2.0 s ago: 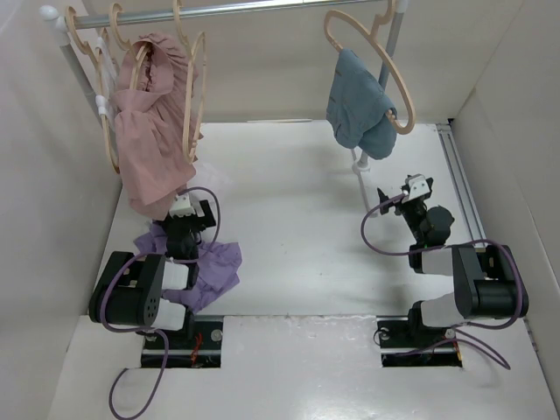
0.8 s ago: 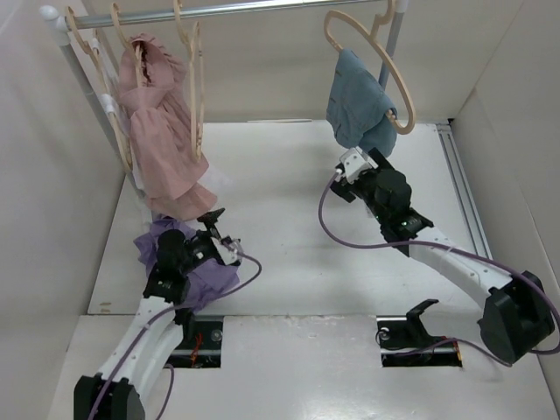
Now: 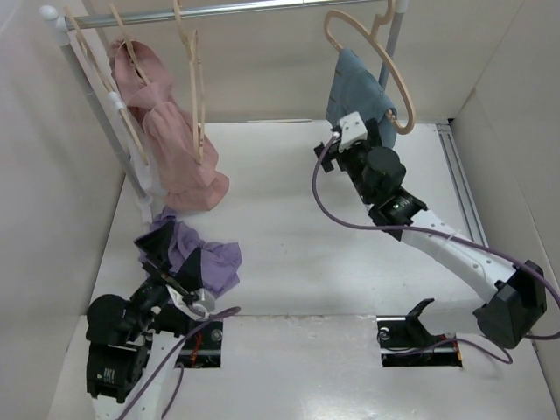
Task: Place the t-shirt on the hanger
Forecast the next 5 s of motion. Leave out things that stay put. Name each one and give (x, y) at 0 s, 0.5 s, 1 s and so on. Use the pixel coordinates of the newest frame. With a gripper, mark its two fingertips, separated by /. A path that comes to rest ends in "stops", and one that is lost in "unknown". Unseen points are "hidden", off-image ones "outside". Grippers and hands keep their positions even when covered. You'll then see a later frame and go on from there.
purple t-shirt: (191, 261) (186, 262) (187, 262) (224, 253) (277, 234) (297, 228) (299, 228) (295, 244) (294, 246) (294, 243) (283, 235)
robot's left gripper: (174, 220)/(200, 246) (115, 216)/(162, 227) (114, 221)/(161, 230) (133, 215)/(168, 227) (198, 233)/(210, 256) (228, 243)/(230, 271) (249, 244)/(250, 245) (242, 206)/(245, 219) (261, 218)/(256, 251) (276, 270)/(268, 285) (235, 262)/(234, 264)
robot's right gripper: (320, 142)/(353, 125) (240, 271)/(245, 241) (215, 273)/(216, 263) (278, 232)/(278, 232) (334, 226)/(334, 226) (334, 219)/(360, 212) (340, 223)/(344, 222) (319, 263)/(331, 254) (319, 231)/(336, 224) (323, 222)/(323, 222) (347, 220)/(347, 220)

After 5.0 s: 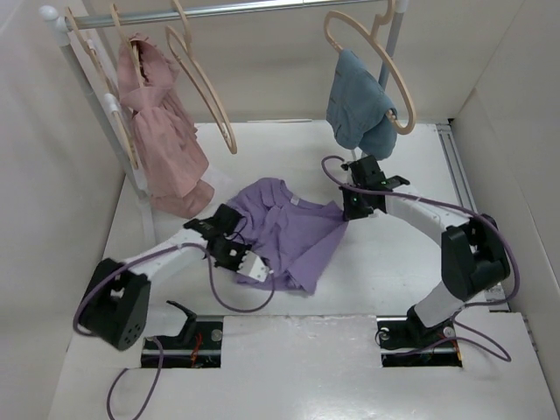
purple t-shirt: (283, 235) (272, 238) stops
beige plastic hanger: (200, 84) (199, 86) (199, 86) (200, 87) (200, 84) (194, 68) (194, 66) (227, 63) (238, 97) (294, 144) (311, 180)
robot's left gripper: (241, 262)/(240, 264) (223, 264)/(210, 284) (230, 229)/(226, 264) (224, 212)/(239, 245) (227, 216)/(244, 246) (219, 212)/(240, 240) (216, 210)/(239, 236) (217, 208)/(240, 235) (224, 210)/(243, 236) (245, 211)/(255, 236) (273, 178)/(288, 214)
robot's right gripper: (345, 218)/(345, 218) (341, 246)/(361, 241) (306, 195)/(332, 174) (223, 108)/(251, 81) (196, 105)/(222, 89) (204, 108)/(218, 101) (218, 101)/(219, 101) (245, 91)/(246, 90) (260, 133)/(261, 132) (320, 172)/(321, 171) (334, 204)/(335, 204)

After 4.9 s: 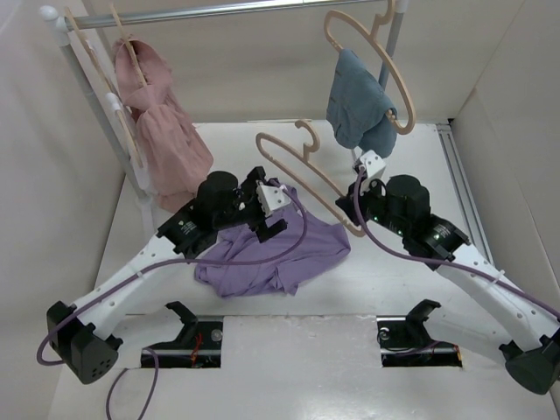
beige plastic hanger: (311, 178) (311, 201) (315, 205) (311, 208) (308, 212) (333, 206) (353, 214) (363, 217) (369, 219) (366, 218) (355, 219)
robot's left gripper: (274, 187)/(287, 222) (276, 154)/(285, 190) (285, 174)/(286, 186) (283, 182)/(283, 193) (282, 182)/(283, 193) (284, 164)/(295, 197) (283, 164)/(301, 189) (276, 182)/(297, 199) (280, 184)/(297, 197) (285, 193)/(286, 194) (279, 189)/(280, 189)
robot's right gripper: (335, 200)/(336, 200) (332, 220)/(333, 219) (332, 222)/(333, 221) (298, 209)/(308, 194) (288, 207)/(294, 197) (309, 203)/(317, 195) (330, 209)/(339, 203) (348, 208)/(358, 202) (347, 212)/(356, 205) (346, 213)/(355, 207) (334, 226)/(340, 217)

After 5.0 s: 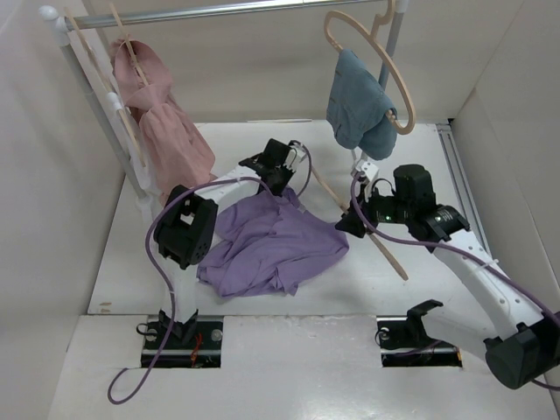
beige plastic hanger: (355, 219) (343, 231) (344, 229) (336, 231) (318, 220) (317, 217) (306, 216) (298, 220) (296, 221) (299, 217) (300, 215)
robot's left gripper: (279, 189)/(280, 189) (279, 184)/(280, 185) (281, 193)/(282, 194) (282, 187)/(283, 188) (284, 187)/(285, 188) (279, 183)/(280, 184) (282, 203)/(283, 204) (267, 209)/(276, 226) (264, 186)/(270, 217) (264, 187)/(264, 218) (281, 186)/(276, 208)
robot's right gripper: (334, 226)/(340, 217) (327, 236)/(330, 228) (326, 231)/(331, 223) (319, 237)/(324, 228) (307, 229)/(310, 223) (307, 227)/(308, 220) (296, 223)/(296, 217) (293, 230)/(293, 224) stops

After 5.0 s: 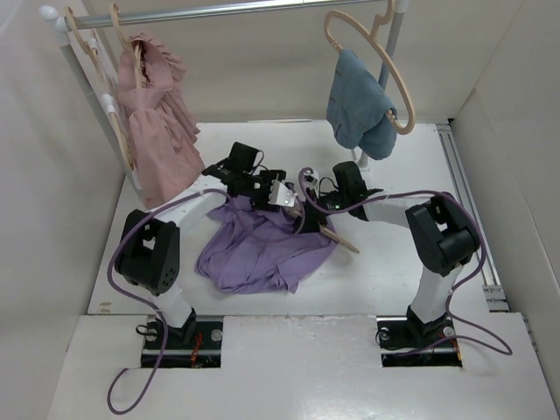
beige plastic hanger: (300, 215) (300, 215) (300, 213) (304, 215) (305, 215) (305, 216) (306, 215) (303, 208) (286, 229) (281, 234) (279, 233)
robot's left gripper: (281, 187)/(278, 204) (278, 203)/(275, 213) (279, 199)/(278, 209) (277, 208)/(275, 219) (258, 184)/(262, 214) (264, 184)/(264, 215) (271, 208)/(270, 211) (267, 210)/(267, 213) (255, 226)/(255, 229) (248, 232)/(248, 235) (249, 231)/(248, 234)
robot's right gripper: (292, 232)/(292, 226) (292, 229)/(293, 223) (293, 228)/(294, 223) (293, 224)/(293, 218) (293, 226)/(294, 219) (294, 228)/(294, 221) (292, 224)/(292, 217) (291, 220)/(292, 211) (302, 193)/(317, 178) (320, 220)/(332, 214) (313, 226)/(314, 226)

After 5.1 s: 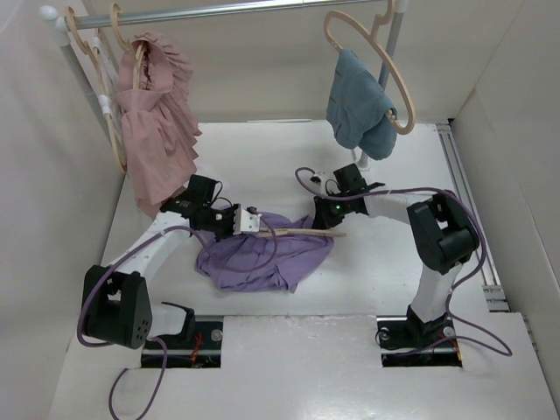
purple t-shirt: (263, 250) (268, 249) (273, 246) (280, 245) (280, 246) (282, 245) (286, 244) (293, 227) (309, 188) (316, 177) (318, 175)
beige plastic hanger: (279, 232) (275, 216) (274, 214) (272, 215) (273, 214) (276, 211) (286, 210) (294, 182) (311, 131) (315, 117) (315, 115)
robot's left gripper: (247, 230)/(247, 233) (238, 219)/(239, 222) (243, 218)/(243, 221) (251, 216)/(250, 219) (252, 217)/(252, 219) (256, 214)/(255, 217) (251, 202)/(251, 211) (244, 170)/(251, 200) (223, 126)/(251, 146) (253, 140)/(275, 167) (286, 146)/(298, 188)
robot's right gripper: (314, 229)/(314, 229) (346, 220)/(346, 220) (333, 206)/(333, 206) (311, 213)/(320, 198) (298, 216)/(305, 196) (281, 220)/(284, 211) (292, 218)/(293, 217) (298, 195)/(299, 193) (319, 131)/(320, 130) (318, 109)/(319, 108) (312, 125)/(314, 124)

